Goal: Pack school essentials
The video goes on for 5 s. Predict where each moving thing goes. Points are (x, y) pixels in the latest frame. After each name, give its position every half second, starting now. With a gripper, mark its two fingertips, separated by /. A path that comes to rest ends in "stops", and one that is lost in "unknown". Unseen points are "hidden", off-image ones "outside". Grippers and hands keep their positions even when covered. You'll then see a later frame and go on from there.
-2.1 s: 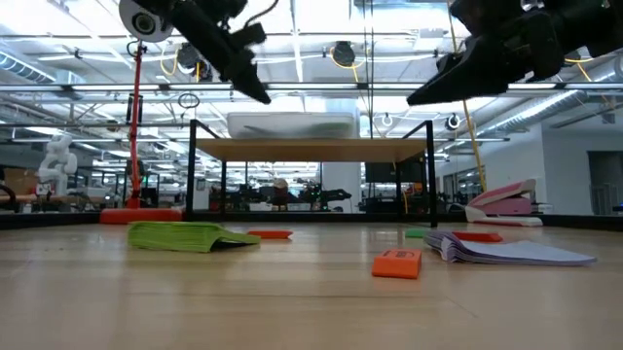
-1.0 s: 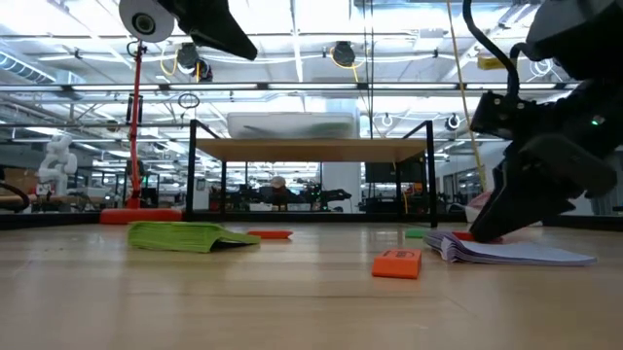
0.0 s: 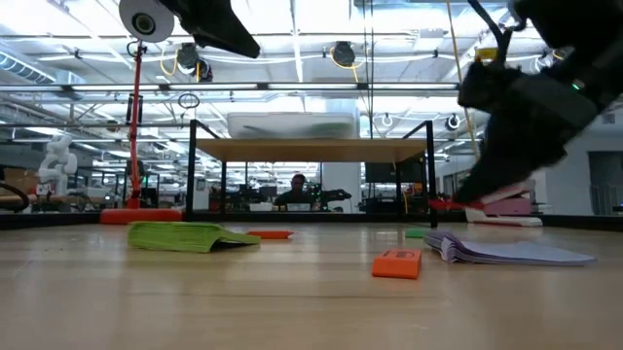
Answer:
red eraser: (456, 205) (383, 108) (337, 76) hidden hidden hidden hidden hidden hidden hidden hidden
orange eraser: (270, 234) (270, 234) (270, 234) (270, 234) (270, 234) (270, 234) (270, 234) (270, 234) (270, 234) (274, 224) (279, 170)
robot's left gripper: (259, 55)/(260, 51) (262, 48)/(262, 40) (261, 52)/(263, 44) (261, 52)/(262, 44) (261, 52)/(263, 44) (260, 45)/(259, 33) (242, 112)/(236, 107) (262, 185)/(259, 192) (268, 231)/(264, 239) (270, 240)/(268, 244) (274, 187)/(274, 188)
robot's right gripper: (457, 198)/(457, 200) (386, 99)/(385, 103) (342, 61)/(343, 63) (317, 107)/(318, 108) (319, 115)/(320, 116) (332, 80)/(333, 85) (402, 58)/(394, 75) (446, 84)/(430, 100) stops

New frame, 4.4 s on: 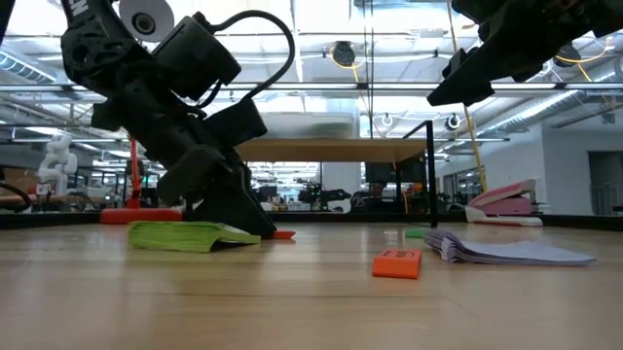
orange eraser: (273, 234) (278, 181) (283, 127) (301, 82) (308, 53) (304, 64) hidden hidden hidden hidden hidden
robot's left gripper: (270, 240)/(268, 244) (275, 199)/(274, 200) (285, 128)/(284, 126) (302, 78)/(302, 76) (308, 51)/(309, 49) (304, 71)/(306, 70) (306, 121)/(308, 121) (302, 127)/(304, 128) (303, 127)/(305, 127) (301, 96)/(306, 95) (286, 63)/(288, 56)
robot's right gripper: (449, 84)/(432, 100) (449, 84)/(432, 100) (449, 84)/(432, 99) (449, 84)/(432, 100) (449, 84)/(432, 100) (449, 84)/(431, 99) (449, 83)/(431, 99) (449, 83)/(431, 99) (449, 83)/(431, 99) (453, 97)/(434, 108) (430, 168)/(408, 168)

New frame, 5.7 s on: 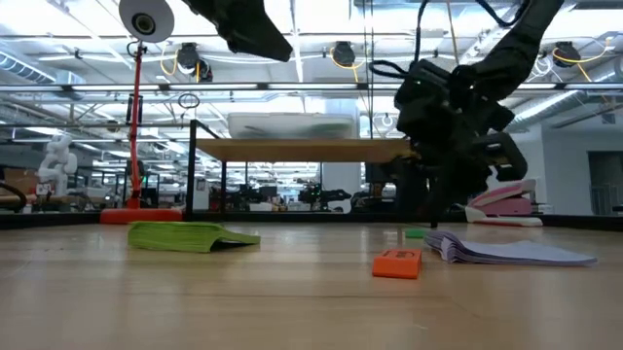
green eraser: (420, 233) (415, 232) (410, 226) (377, 161) (331, 87) hidden hidden hidden hidden hidden hidden
robot's left gripper: (289, 59)/(292, 52) (290, 57)/(292, 50) (291, 54)/(292, 47) (286, 60)/(287, 54) (271, 64)/(271, 57) (256, 50)/(255, 40) (256, 46)/(255, 37) (253, 44)/(251, 33) (240, 73)/(234, 58) (262, 94)/(260, 75) (358, 125)/(378, 111)
robot's right gripper: (422, 213)/(398, 213) (426, 233)/(406, 233) (418, 230)/(407, 230) (384, 165)/(378, 167) (331, 80)/(331, 84) (313, 97)/(314, 98) (320, 116)/(322, 117) (326, 91)/(327, 94) (380, 62)/(375, 72) (432, 91)/(415, 102) (450, 106)/(432, 115)

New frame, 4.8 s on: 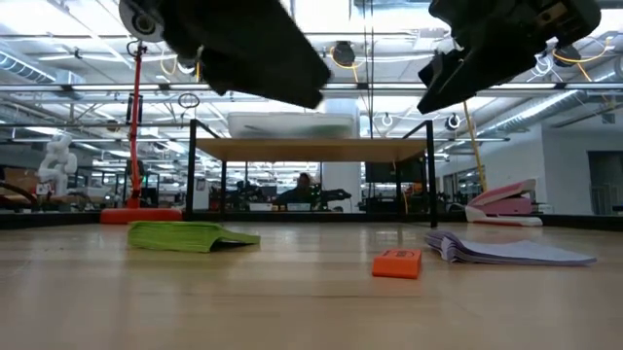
orange eraser with black logo: (397, 263) (397, 263) (397, 263) (382, 262) (367, 260) (370, 251) (367, 249) (332, 145) (305, 62) hidden hidden
robot's left gripper: (321, 99)/(328, 79) (381, 183)/(442, 175) (375, 241)/(436, 245) (397, 254)/(415, 267) (351, 223)/(364, 231) (345, 249)/(379, 268) (360, 257)/(367, 264) (342, 80)/(342, 79) (303, 71)/(304, 70) (301, 111)/(303, 110) (300, 115)/(301, 114)
robot's right gripper: (440, 98)/(422, 108) (454, 106)/(435, 115) (443, 104)/(427, 112) (442, 103)/(425, 110) (444, 106)/(428, 113) (445, 106)/(428, 113) (446, 106)/(429, 113) (443, 103)/(426, 109) (436, 94)/(418, 100) stops

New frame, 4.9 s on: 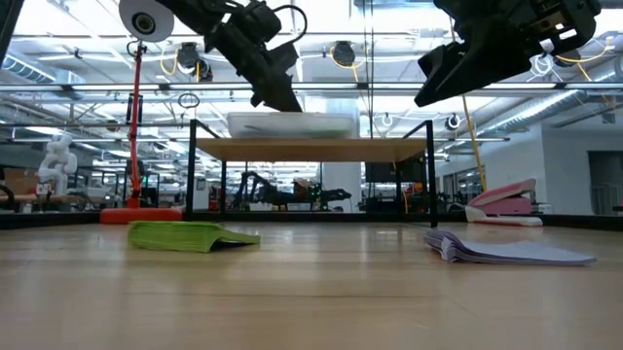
green sticky note pad: (191, 236) (191, 236) (191, 236) (191, 236) (191, 236) (194, 236) (207, 233) (210, 215) (227, 138) (246, 89) (260, 44)
robot's left gripper: (300, 116)/(301, 115) (290, 83)/(291, 82) (219, 125)/(216, 124) (166, 166)/(138, 170) (163, 191)/(143, 201) (177, 225)/(163, 235) (192, 238)/(180, 248) (190, 216)/(179, 223) (220, 91)/(207, 98) (249, 71)/(246, 80) (259, 34)/(259, 35)
robot's right gripper: (437, 95)/(419, 101) (436, 94)/(420, 103) (426, 110)/(412, 119) (373, 136)/(362, 142) (282, 186)/(274, 178) (257, 237)/(239, 209) (258, 250)/(242, 224) (254, 242)/(248, 233) (256, 123)/(256, 123) (267, 87)/(267, 88) (305, 71)/(306, 74)

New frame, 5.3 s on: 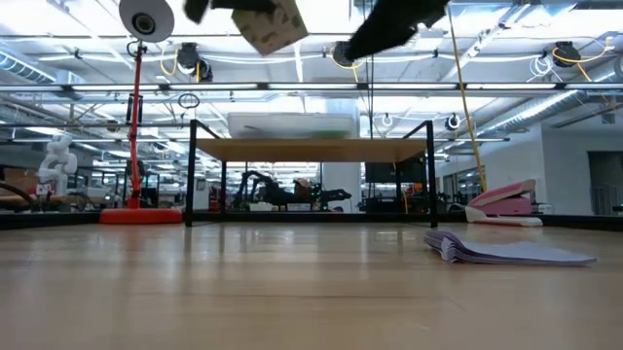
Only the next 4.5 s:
green sticky note pad: (269, 17) (264, 66) (265, 99) (260, 107) (256, 113) stops
robot's left gripper: (274, 7)/(274, 9) (269, 58)/(270, 60) (272, 88)/(273, 91) (268, 96)/(268, 98) (269, 93)/(270, 101) (279, 63)/(281, 72) (263, 82)/(264, 84) (268, 103)/(268, 103) (269, 108)/(269, 108) (290, 65)/(290, 65)
robot's right gripper: (353, 46)/(350, 56) (401, 67)/(394, 74) (409, 62)/(401, 70) (406, 57)/(398, 66) (406, 56)/(399, 66) (442, 56)/(427, 71) (493, 34)/(463, 59) (499, 44)/(468, 65) (499, 44)/(468, 65) (527, 58)/(489, 80)

